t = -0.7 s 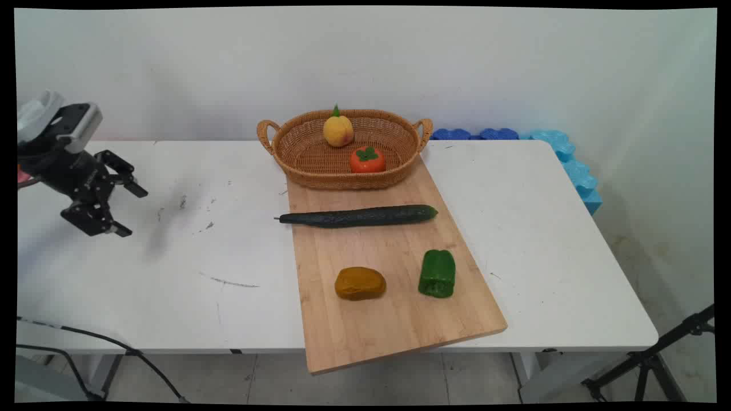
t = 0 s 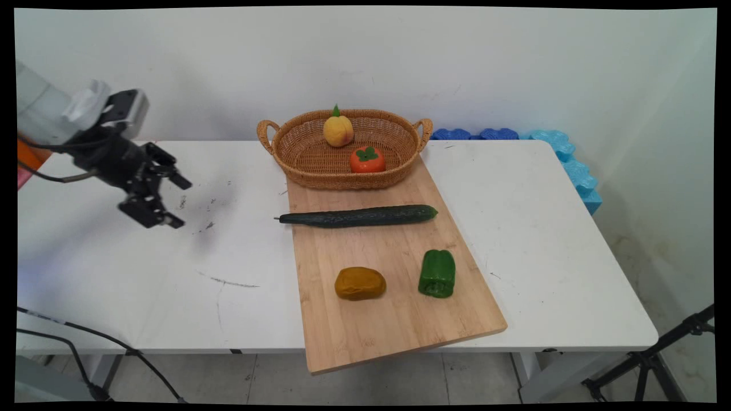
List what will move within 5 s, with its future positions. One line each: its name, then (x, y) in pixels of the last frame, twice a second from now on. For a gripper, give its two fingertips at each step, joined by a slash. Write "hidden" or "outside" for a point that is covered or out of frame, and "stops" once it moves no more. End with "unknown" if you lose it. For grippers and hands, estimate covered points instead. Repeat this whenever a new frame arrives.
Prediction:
long dark green cucumber: (359, 216) (359, 216) (359, 216) (359, 216) (359, 216) (359, 216) (358, 216) (357, 218) (358, 219) (358, 205) (354, 177)
black two-finger robot gripper: (183, 223)/(190, 185) (237, 218)/(237, 182) (291, 214)/(285, 179) (335, 218)/(327, 184) (359, 226)/(350, 194) (368, 230)/(359, 200) (370, 230)/(363, 206) (367, 225)/(364, 213) (369, 226)/(366, 213) (369, 211)/(366, 198) (364, 182)/(361, 170)

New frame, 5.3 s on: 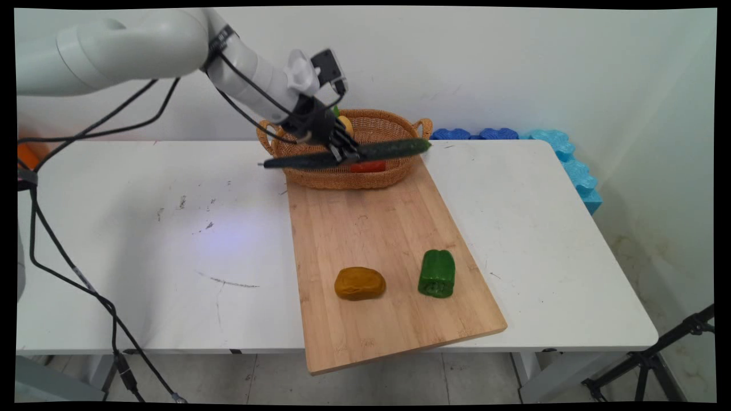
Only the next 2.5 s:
long dark green cucumber: (347, 155) (337, 129) (331, 114) (329, 112) (332, 116) (331, 131)
black two-finger robot gripper: (358, 159)/(355, 147) (345, 134)/(345, 122) (335, 121)/(340, 110) (329, 120)/(338, 109) (330, 124)/(340, 113) (327, 129)/(343, 106)

